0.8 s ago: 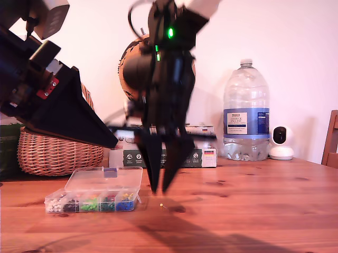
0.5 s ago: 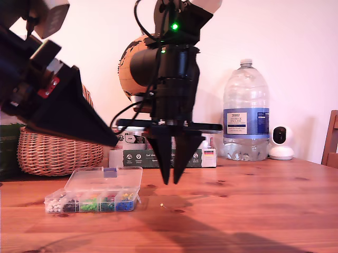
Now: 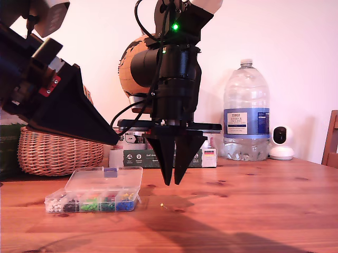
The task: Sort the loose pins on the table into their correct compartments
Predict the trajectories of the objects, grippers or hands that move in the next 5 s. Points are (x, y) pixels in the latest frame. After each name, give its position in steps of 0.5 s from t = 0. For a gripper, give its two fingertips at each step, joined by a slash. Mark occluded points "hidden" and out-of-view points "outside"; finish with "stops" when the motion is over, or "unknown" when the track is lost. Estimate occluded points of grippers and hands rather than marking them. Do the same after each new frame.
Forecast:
robot's right gripper: (169, 186)/(176, 185) (155, 185)/(162, 185) (156, 201)/(163, 200) (155, 203)/(162, 202) (158, 202)/(165, 202) (159, 203)/(166, 202) (158, 203)/(165, 202) (158, 206)/(166, 205) (159, 207)/(164, 206) (158, 207)/(160, 207) (159, 207)/(160, 207)

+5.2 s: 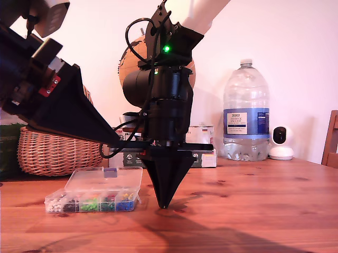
yellow-headed pin: (164, 207) (149, 181) (136, 158) (133, 164) (131, 169) (130, 172) (129, 173) (129, 173) (128, 177) (128, 185) (127, 193)
robot's left gripper: (117, 143)/(117, 143) (117, 143)/(117, 143) (116, 143)/(117, 143) (117, 143)/(117, 143) (116, 143)/(117, 143) (116, 143)/(117, 143) (116, 143)/(117, 143) (116, 143)/(117, 143) (116, 143)/(117, 143) (115, 145)/(115, 145) (91, 81)/(91, 81)
robot's right gripper: (162, 208)/(163, 208) (161, 190)/(161, 190) (131, 156)/(132, 156) (128, 161)/(129, 161) (128, 171)/(129, 171) (126, 173)/(127, 173) (125, 173)/(126, 172) (126, 173)/(128, 173) (126, 173)/(128, 173) (135, 167)/(136, 167) (146, 83)/(146, 83)

